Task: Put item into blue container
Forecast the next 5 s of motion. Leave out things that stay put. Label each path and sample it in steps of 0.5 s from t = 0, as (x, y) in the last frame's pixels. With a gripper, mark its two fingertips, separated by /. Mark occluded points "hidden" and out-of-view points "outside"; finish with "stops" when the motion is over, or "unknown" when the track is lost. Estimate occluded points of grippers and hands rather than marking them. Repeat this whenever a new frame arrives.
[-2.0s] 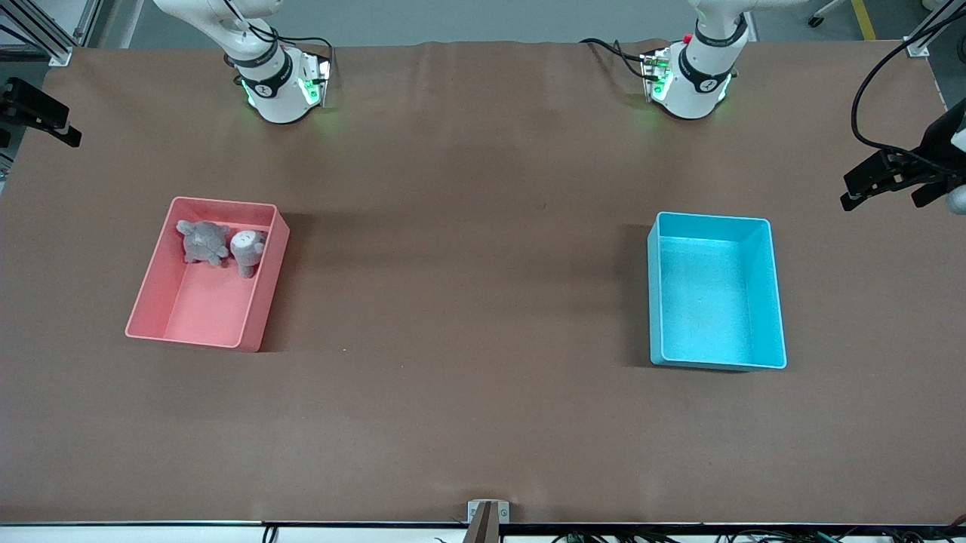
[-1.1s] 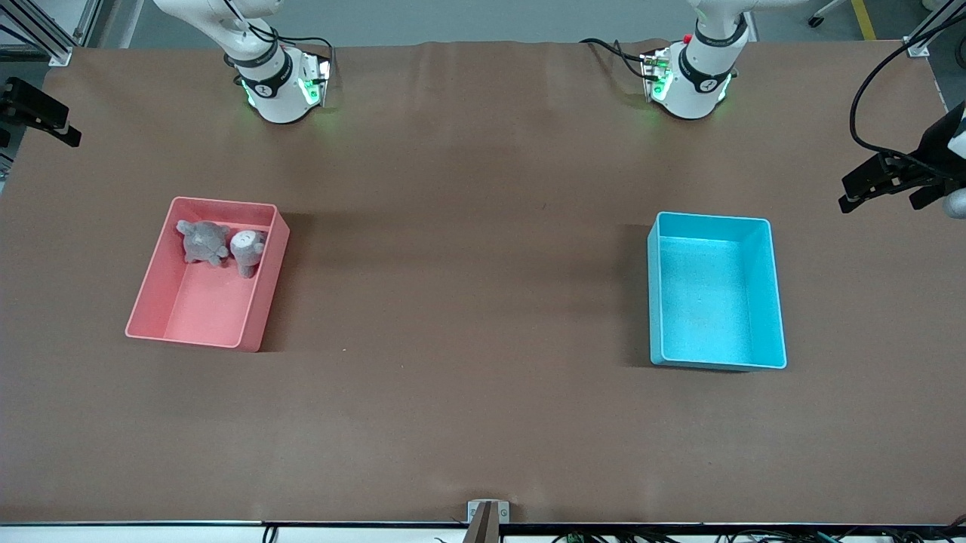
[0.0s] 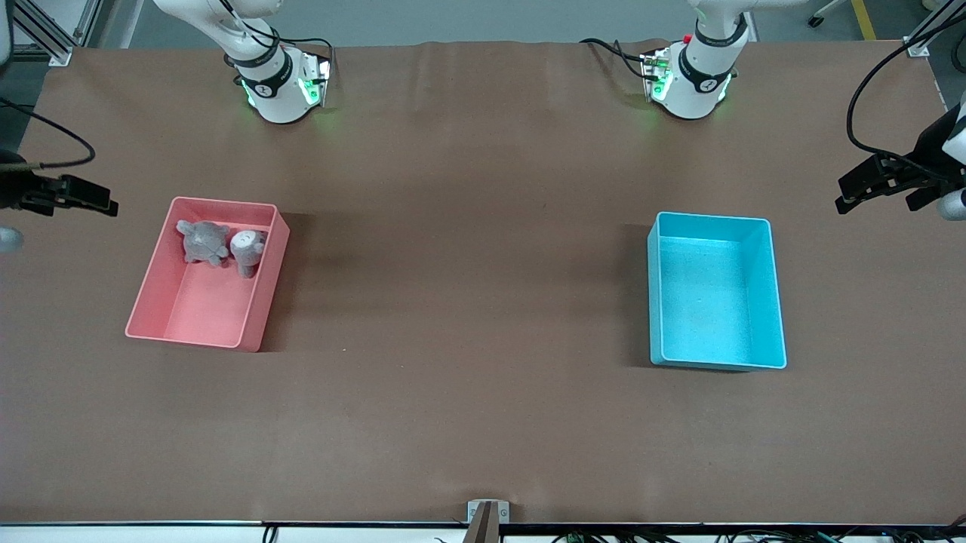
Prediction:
robot's left gripper: (841, 209)/(906, 206) (840, 209)/(906, 206) (840, 210)/(905, 207) (839, 211)/(904, 207) (838, 211)/(903, 208) (837, 212)/(901, 209) (818, 224)/(880, 222) (801, 240)/(860, 239) (789, 241)/(852, 242) (788, 239)/(851, 240) (762, 237)/(819, 238)
robot's right gripper: (55, 210)/(115, 211) (104, 243)/(155, 246) (180, 247)/(218, 253) (202, 238)/(235, 247) (216, 235)/(247, 246) (226, 234)/(256, 245) (229, 233)/(259, 244) (235, 232)/(266, 242) (244, 233)/(261, 239) (247, 235)/(256, 238) (226, 237)/(235, 240)

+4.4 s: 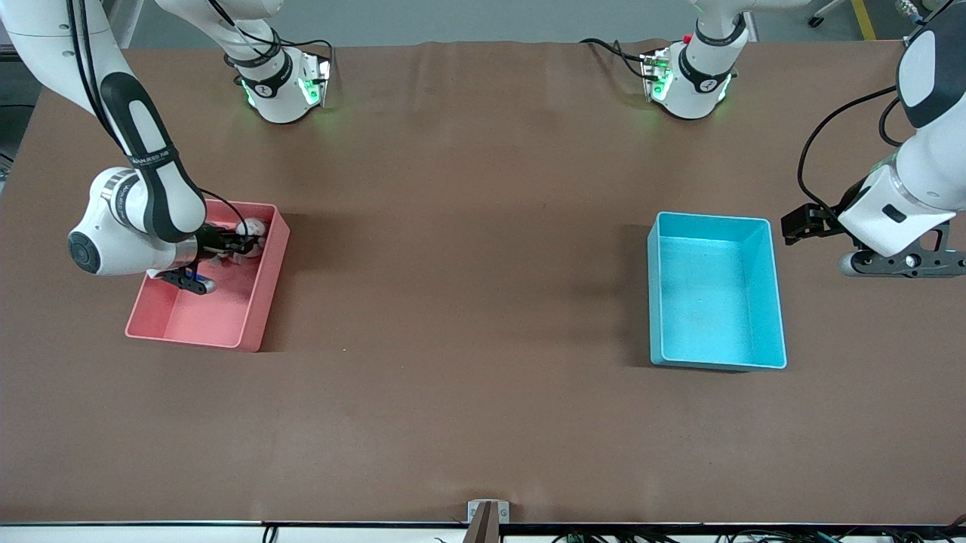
grey and white plush toy: (247, 238) (251, 238) (254, 238) (300, 244) (398, 260) (457, 273) (470, 278) stops
robot's left gripper: (789, 240)/(851, 240) (773, 238)/(831, 239) (674, 243)/(730, 239) (580, 250)/(631, 244) (566, 254)/(616, 247) (568, 255)/(617, 247) (572, 257)/(622, 250) (570, 259)/(621, 252) (568, 260)/(620, 253) (512, 269)/(558, 265) (451, 280)/(493, 279)
robot's right gripper: (247, 234)/(257, 238) (236, 236)/(245, 239) (204, 239)/(213, 242) (296, 243)/(305, 250) (396, 257)/(404, 265) (452, 268)/(458, 277) (473, 270)/(479, 279) (448, 269)/(470, 298) (366, 273)/(400, 300) (236, 270)/(280, 282) (184, 242)/(231, 249)

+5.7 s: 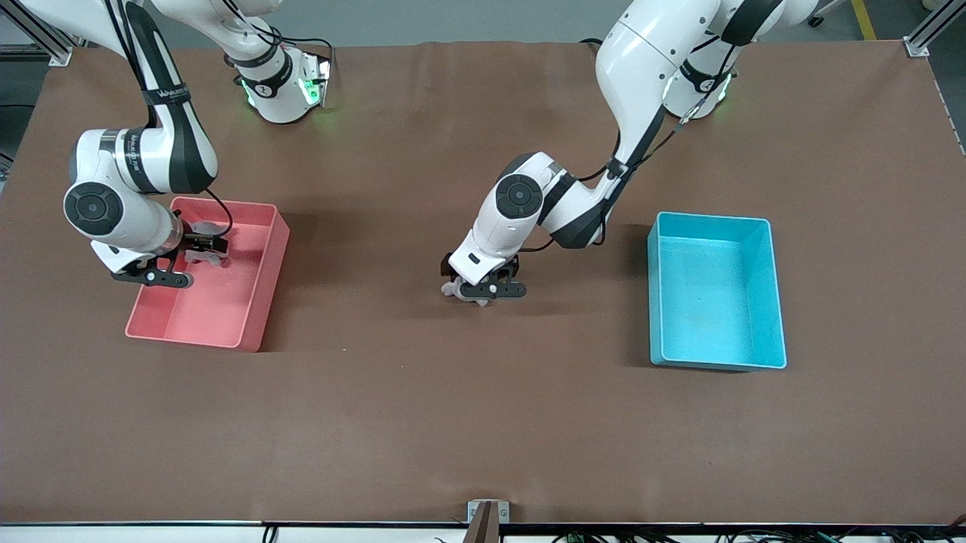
grey and white plush toy: (469, 282) (469, 282) (470, 284) (471, 286) (519, 281) (612, 272) (674, 274) (718, 282) (724, 287) stops
grey plush toy: (204, 241) (205, 243) (206, 243) (207, 243) (206, 243) (204, 244) (204, 248) (205, 255) (286, 262) (383, 266) (453, 271)
robot's left gripper: (452, 278)/(492, 279) (452, 273)/(490, 274) (461, 277)/(482, 278) (465, 281)/(475, 281) (517, 268)/(528, 270) (632, 258)/(644, 261) (694, 262)/(705, 266) (733, 273)/(743, 278) (731, 276)/(741, 281) (723, 278)/(732, 282) (719, 277)/(745, 289)
robot's right gripper: (172, 242)/(217, 249) (179, 241)/(220, 248) (182, 240)/(223, 247) (184, 238)/(224, 245) (189, 237)/(223, 243) (200, 239)/(213, 241) (189, 247)/(197, 249) (196, 254)/(204, 256) (276, 259)/(284, 263) (387, 262)/(393, 268) (455, 263)/(460, 269)

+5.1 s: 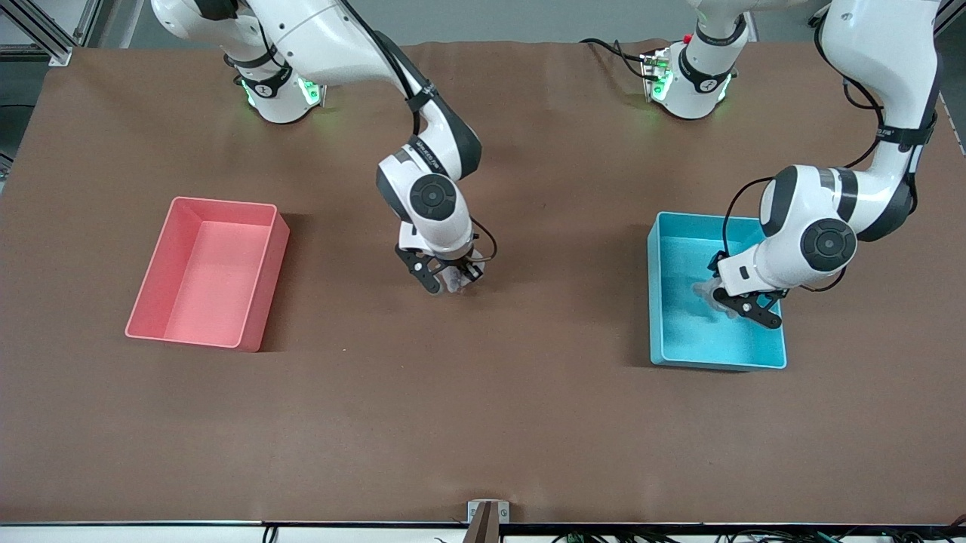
grey plush toy: (460, 271) (467, 276) (470, 281) (471, 285) (471, 285) (471, 285) (471, 285) (471, 286) (470, 291) (474, 296) (533, 291)
robot's left gripper: (718, 274)/(748, 289) (718, 262)/(761, 284) (663, 255)/(708, 272) (590, 256)/(635, 267) (492, 265)/(534, 268) (463, 280)/(502, 280) (450, 284)/(487, 285) (450, 283)/(487, 284) (454, 282)/(483, 283) (464, 289)/(474, 289) (518, 279)/(528, 280)
robot's right gripper: (461, 264)/(465, 270) (467, 267)/(474, 274) (444, 266)/(469, 294) (337, 276)/(377, 297) (206, 284)/(253, 291) (115, 278)/(163, 279) (91, 277)/(144, 278) (74, 281)/(129, 282) (79, 272)/(132, 272) (81, 268)/(134, 268) (64, 244)/(121, 243)

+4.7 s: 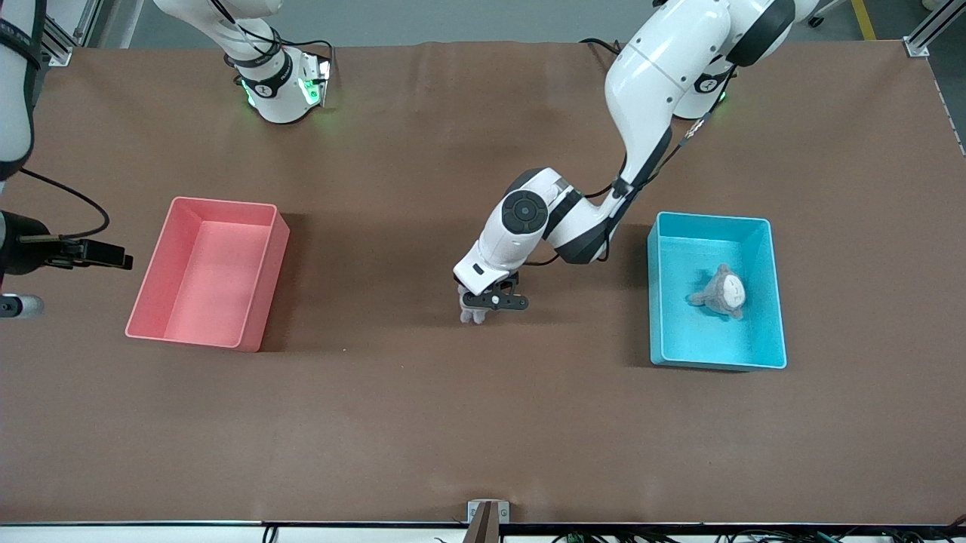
grey plush toy: (477, 299) (564, 287) (640, 284) (709, 282) (699, 281) (700, 282) (699, 288) stops
robot's left gripper: (473, 289)/(481, 290) (564, 268)/(574, 270) (669, 263)/(679, 265) (706, 267)/(715, 270) (693, 267)/(702, 269) (696, 272)/(705, 275) (701, 264)/(737, 275) (739, 254)/(790, 267) (803, 233)/(866, 238) (849, 196)/(918, 200) (856, 191)/(925, 192)
robot's right gripper: (74, 262)/(129, 263) (64, 236)/(121, 235) (59, 209)/(116, 208) (41, 187)/(101, 187) (30, 171)/(92, 170) (19, 151)/(83, 150) (8, 142)/(74, 141) (16, 146)/(83, 143) (15, 147)/(81, 145) (8, 155)/(75, 153) (7, 157)/(74, 153)

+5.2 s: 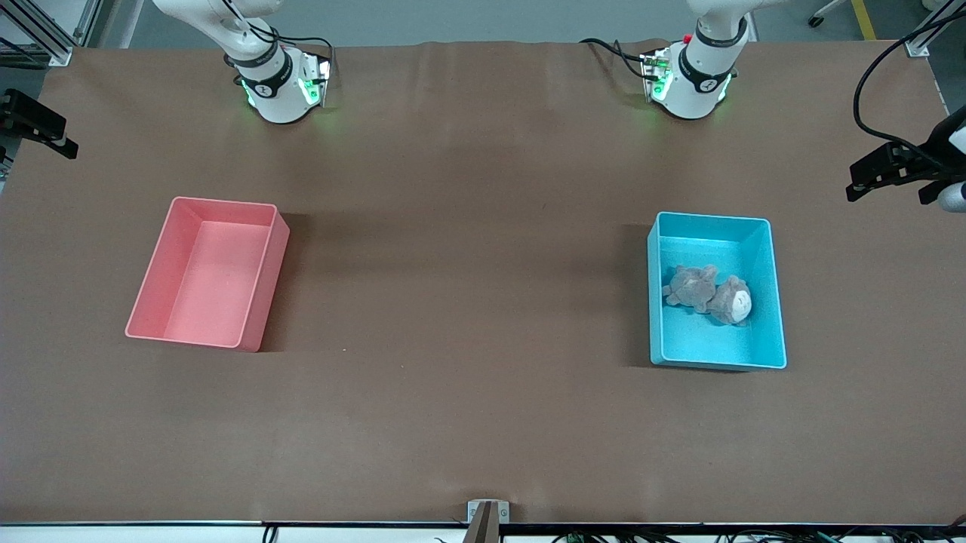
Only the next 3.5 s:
robot's right gripper: (7, 157)/(74, 153) (10, 155)/(78, 151) (12, 153)/(79, 150) (15, 154)/(81, 150) (19, 150)/(85, 148) stops

